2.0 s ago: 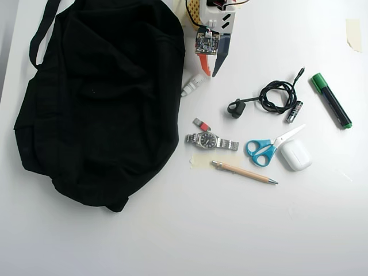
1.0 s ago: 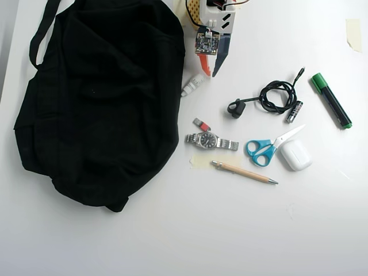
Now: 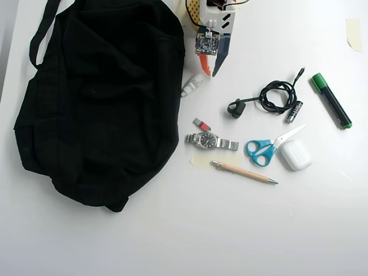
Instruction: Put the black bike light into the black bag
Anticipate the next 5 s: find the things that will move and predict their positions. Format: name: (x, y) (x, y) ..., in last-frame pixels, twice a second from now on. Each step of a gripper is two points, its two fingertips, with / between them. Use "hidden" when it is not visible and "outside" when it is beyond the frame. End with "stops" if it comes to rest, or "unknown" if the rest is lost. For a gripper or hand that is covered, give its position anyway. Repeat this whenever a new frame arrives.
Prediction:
robot gripper: (209, 76)/(213, 76) (210, 76)/(214, 77) (226, 81)/(233, 81) (242, 86)/(252, 84) (236, 93)/(251, 90) (223, 101)/(246, 96) (210, 109)/(241, 102) (216, 110)/(247, 102) (230, 112)/(259, 104) (224, 115)/(255, 107) (219, 115)/(248, 110)

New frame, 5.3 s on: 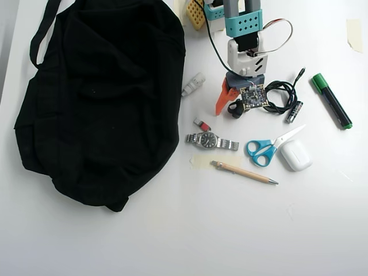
robot gripper: (217, 116)/(244, 112) (223, 118)/(244, 115) (231, 120)/(245, 118) (238, 120)/(247, 118) (221, 118)/(248, 115) (211, 112)/(248, 109) (210, 109)/(249, 106) (213, 111)/(250, 108) (213, 111)/(249, 109) (220, 111)/(249, 108) (228, 114)/(248, 110)

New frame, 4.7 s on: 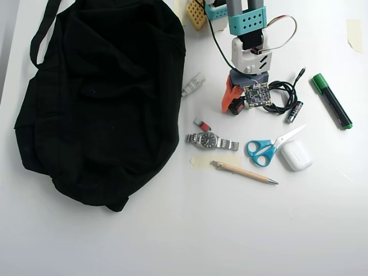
black bike light: (239, 105) (240, 106) (242, 102) (220, 97) (152, 90) (113, 95) (118, 105) stops
robot gripper: (224, 112)/(249, 108) (231, 115)/(247, 112) (231, 111)/(247, 108) (208, 106)/(224, 105) (140, 97)/(155, 102) (111, 80)/(139, 95) (160, 68)/(197, 87) (235, 78)/(245, 81) (228, 86)/(232, 86) (207, 79)/(211, 80) (203, 77)/(207, 78)

